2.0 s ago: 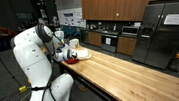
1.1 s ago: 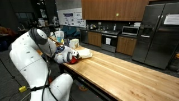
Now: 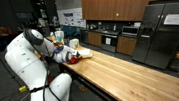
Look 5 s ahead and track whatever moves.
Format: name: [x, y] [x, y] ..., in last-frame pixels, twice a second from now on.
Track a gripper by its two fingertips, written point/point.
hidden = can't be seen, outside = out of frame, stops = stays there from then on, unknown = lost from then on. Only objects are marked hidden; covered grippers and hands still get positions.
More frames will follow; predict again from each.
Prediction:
cream cloth: [84, 54] [82, 54] [83, 54] [82, 54] [81, 55] [84, 54] [84, 54] [82, 55] [84, 54] [83, 54] [81, 55]
gripper: [80, 55]/[80, 55] [77, 56]/[77, 56] [76, 55]/[76, 55] [78, 55]/[78, 54] [75, 56]/[75, 56] [78, 53]/[78, 53] [80, 53]/[80, 53] [75, 54]/[75, 53] [79, 53]/[79, 53] [78, 54]/[78, 54] [74, 55]/[74, 55]

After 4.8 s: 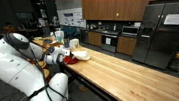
gripper: [73, 55]/[73, 55] [78, 54]/[78, 54] [77, 56]/[77, 55] [74, 56]/[74, 55] [79, 55]/[79, 55] [73, 57]/[73, 57] [79, 55]/[79, 55] [73, 57]/[73, 57] [76, 55]/[76, 55] [79, 55]/[79, 55] [75, 56]/[75, 56]

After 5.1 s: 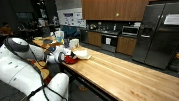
gripper: [75, 55]/[75, 55] [79, 54]/[79, 54] [78, 56]/[76, 53] [76, 57]/[73, 52] [77, 59]/[76, 54] [78, 62]/[78, 57] [77, 63]/[77, 59] [75, 65]/[74, 60] [74, 63]/[73, 59] [75, 63]/[75, 60] [75, 64]/[75, 60]

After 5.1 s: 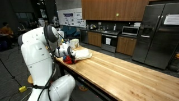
red plate: [70, 60] [70, 60] [71, 59] [72, 58] [73, 58] stops
gripper: [75, 64]/[75, 60] [75, 64]/[75, 60] [75, 64]/[75, 60] [76, 62]/[76, 61] [76, 61]/[76, 60] [77, 60]/[77, 60] [77, 60]/[77, 60] [76, 60]/[75, 58] [74, 59]/[73, 55] [76, 58]/[75, 54] [78, 59]/[77, 54]

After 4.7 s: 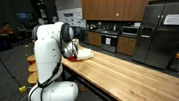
gripper: [77, 58]/[76, 53] [78, 60]/[78, 55] [79, 59]/[79, 57] [79, 58]/[79, 58] [77, 59]/[77, 58] [79, 57]/[79, 56] [81, 55]/[81, 55] [76, 59]/[75, 58] [78, 56]/[78, 56] [80, 55]/[80, 54] [77, 57]/[77, 57]

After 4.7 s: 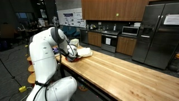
gripper: [79, 56]/[79, 56] [77, 57]/[77, 57] [80, 54]/[80, 54] [78, 57]/[78, 57] [77, 57]/[77, 56] [80, 54]/[79, 54] [76, 58]/[76, 58] [76, 57]/[76, 57] [79, 54]/[79, 54] [76, 58]/[76, 58] [79, 53]/[79, 53]

